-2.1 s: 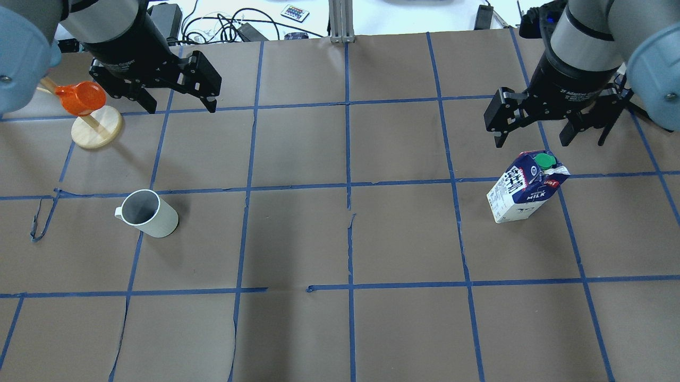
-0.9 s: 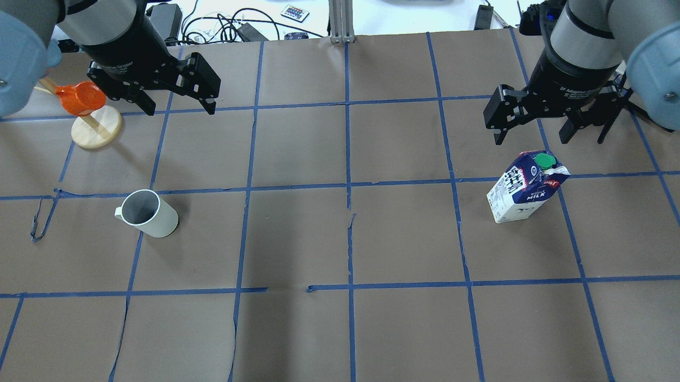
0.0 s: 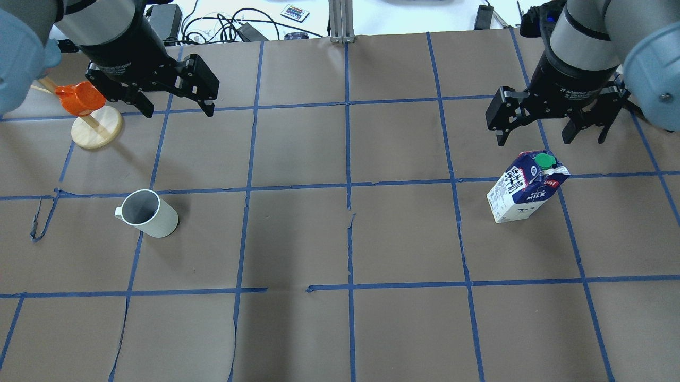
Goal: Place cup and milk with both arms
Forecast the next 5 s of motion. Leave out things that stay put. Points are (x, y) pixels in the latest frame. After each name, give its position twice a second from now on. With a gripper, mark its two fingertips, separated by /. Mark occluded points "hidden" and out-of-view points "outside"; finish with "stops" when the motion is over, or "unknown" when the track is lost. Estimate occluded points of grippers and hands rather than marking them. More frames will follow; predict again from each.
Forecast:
white mug: (149, 213) (149, 213) (149, 213) (149, 213) (149, 213) (149, 213) (149, 211) (160, 199) (198, 177) (257, 167) (330, 169)
robot's left gripper: (154, 113)/(210, 111) (156, 117)/(212, 111) (163, 128)/(215, 125) (158, 167)/(203, 164) (149, 198)/(189, 193) (145, 207)/(182, 206) (159, 208)/(172, 208) (168, 196)/(170, 196) (220, 170)/(222, 170) (293, 154)/(295, 154) (350, 162)/(352, 162)
robot's right gripper: (502, 140)/(562, 139) (509, 139)/(569, 137) (525, 140)/(584, 137) (543, 143)/(599, 142) (534, 144)/(586, 141) (517, 147)/(564, 143) (518, 151)/(564, 147) (517, 159)/(562, 155) (515, 169)/(559, 165) stops

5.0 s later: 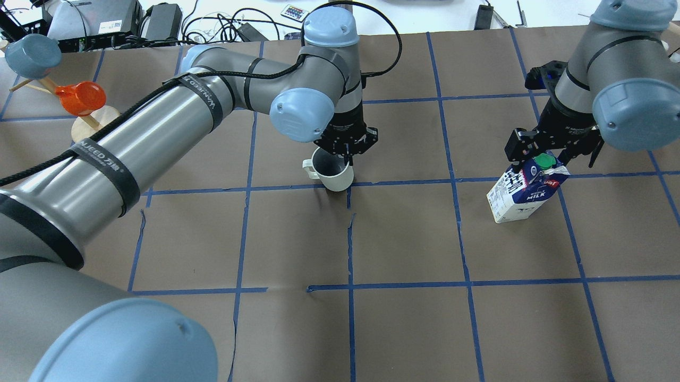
blue and white milk carton: (527, 187) (527, 186) (529, 183) (490, 169) (451, 155) (414, 148) (379, 151) stops
robot's left gripper: (350, 162)/(352, 162) (358, 172)/(360, 172) (349, 168)/(374, 165) (305, 140)/(349, 133) (236, 135)/(286, 126) (178, 135)/(231, 134) (151, 118)/(205, 119) (143, 117)/(197, 117) stops
robot's right gripper: (517, 169)/(558, 166) (525, 170)/(554, 168) (532, 162)/(551, 161) (521, 146)/(540, 146) (471, 133)/(490, 134) (405, 127)/(423, 129) (374, 132)/(391, 135) (371, 135)/(388, 137) (366, 124)/(404, 129) (412, 97)/(458, 107) (451, 99)/(503, 108)

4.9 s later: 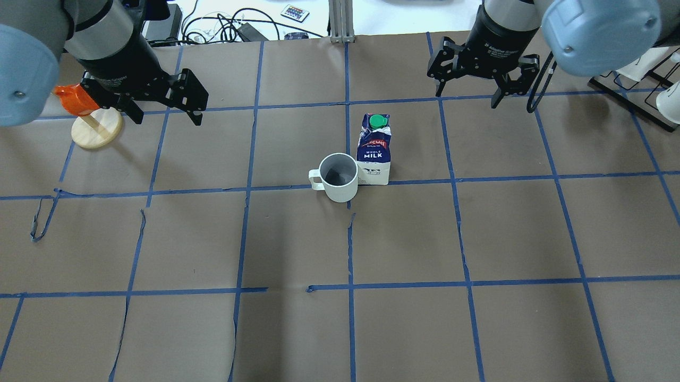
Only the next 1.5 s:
robot's right gripper: (442, 93)/(492, 104) (464, 111)/(519, 114) stops

